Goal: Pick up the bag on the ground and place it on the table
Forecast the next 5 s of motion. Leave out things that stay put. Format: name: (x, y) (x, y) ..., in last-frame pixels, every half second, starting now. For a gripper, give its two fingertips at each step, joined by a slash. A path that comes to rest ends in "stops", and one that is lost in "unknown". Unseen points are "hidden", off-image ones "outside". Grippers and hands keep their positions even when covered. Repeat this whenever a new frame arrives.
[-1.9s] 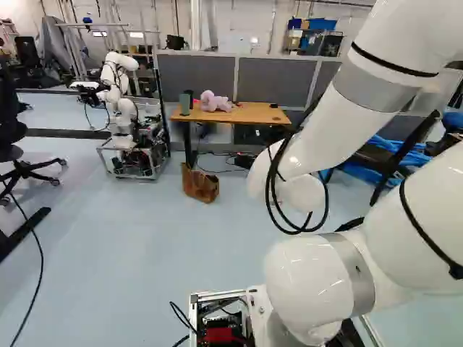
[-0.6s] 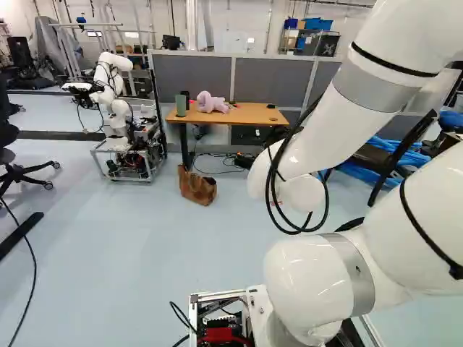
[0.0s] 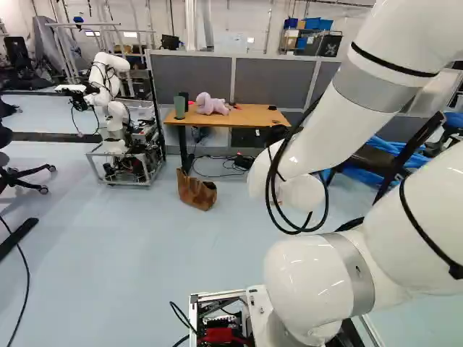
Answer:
brown paper bag: (196, 191) (204, 194) (218, 198) (230, 203) (231, 211) (233, 220) (235, 228) (237, 232) stops
robot's right gripper: (239, 156)/(271, 155) (239, 156)/(271, 155) (239, 156)/(271, 155) (239, 156)/(271, 155) (239, 156)/(271, 155) (239, 156)/(271, 155) (239, 156)/(271, 155) (239, 156)/(271, 155) (239, 156)/(270, 155) (237, 155)/(267, 154) (232, 156)/(261, 155)

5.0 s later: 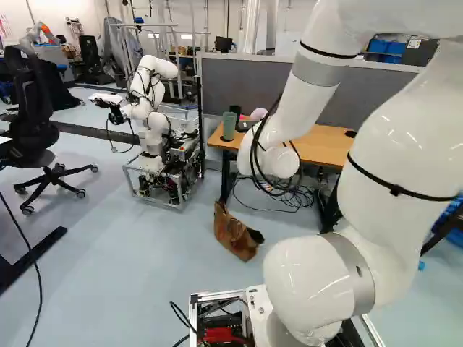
robot's right gripper: (232, 156)/(261, 155) (231, 163)/(257, 161) (230, 172)/(255, 170) (229, 181)/(254, 179) (228, 183)/(252, 181) (226, 186)/(249, 184) (224, 191)/(246, 189) (223, 198)/(244, 195) (223, 206)/(244, 202) (224, 212)/(243, 204) (225, 219)/(241, 206)

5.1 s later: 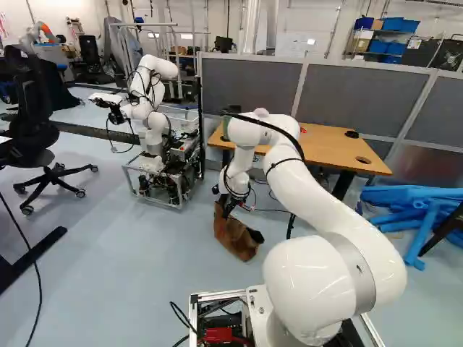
brown paper bag: (237, 233) (237, 233) (237, 233) (237, 233) (236, 234) (236, 234) (235, 235) (236, 237) (236, 240) (235, 243) (234, 243)
robot's right gripper: (226, 220)/(240, 207) (226, 226)/(239, 211) (226, 230)/(239, 215) (226, 231)/(239, 217) (229, 228)/(235, 222) (232, 225)/(233, 225) stops

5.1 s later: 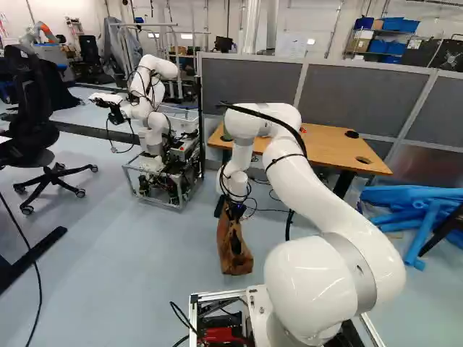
brown paper bag: (234, 244) (231, 244) (231, 241) (232, 238) (233, 235) (233, 231) (233, 226) (233, 221) (234, 216) (234, 212) (235, 207)
robot's right gripper: (233, 226)/(234, 226) (234, 224)/(235, 224) (234, 221)/(235, 221) (235, 218)/(236, 218) (235, 213)/(236, 213) (236, 208)/(237, 208) (236, 204)/(237, 204) (236, 199)/(237, 199) (237, 195)/(238, 195) (237, 190)/(238, 190) (238, 186)/(239, 186)

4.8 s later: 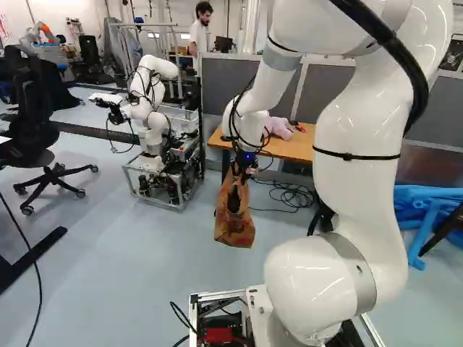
brown paper bag: (234, 209) (235, 204) (235, 197) (235, 191) (236, 186) (236, 181) (237, 176) (239, 168) (240, 161) (241, 153) (243, 145)
robot's right gripper: (238, 188)/(239, 188) (239, 183)/(240, 183) (239, 176)/(240, 176) (239, 169)/(240, 170) (240, 164)/(241, 164) (240, 159)/(241, 159) (241, 152)/(242, 153) (241, 145)/(242, 145) (242, 138)/(243, 138) (243, 129)/(244, 130) (244, 120)/(245, 121)

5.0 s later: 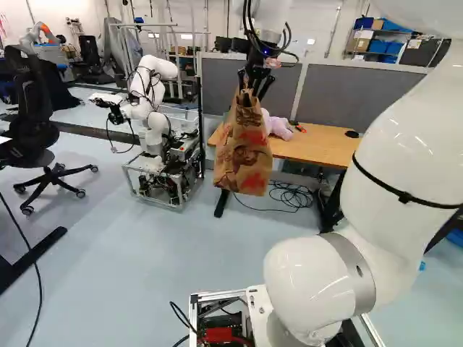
brown paper bag: (243, 144) (245, 133) (246, 123) stops
robot's right gripper: (244, 120)/(245, 120) (244, 109)/(246, 110) (246, 99)/(247, 99) stops

